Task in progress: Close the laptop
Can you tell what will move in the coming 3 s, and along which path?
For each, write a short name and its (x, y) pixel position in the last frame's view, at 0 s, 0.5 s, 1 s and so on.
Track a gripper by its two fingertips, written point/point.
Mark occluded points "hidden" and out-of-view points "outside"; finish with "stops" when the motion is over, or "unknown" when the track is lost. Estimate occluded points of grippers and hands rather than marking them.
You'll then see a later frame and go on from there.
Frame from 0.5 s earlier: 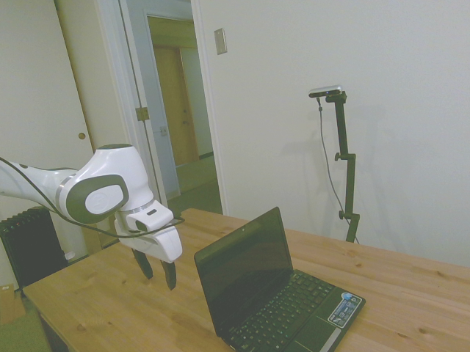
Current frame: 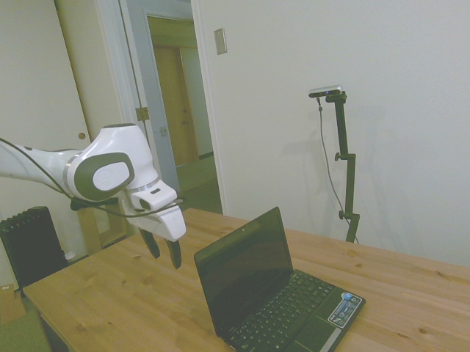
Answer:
black laptop: (275, 289) (275, 289) (275, 289) (275, 289) (275, 289) (280, 292) (292, 305)
gripper: (177, 265)/(158, 255) (222, 246)/(203, 237) (235, 239)/(216, 231) (234, 238)/(222, 232) (234, 238)/(228, 235) (243, 243)/(243, 243) (278, 286)/(278, 286)

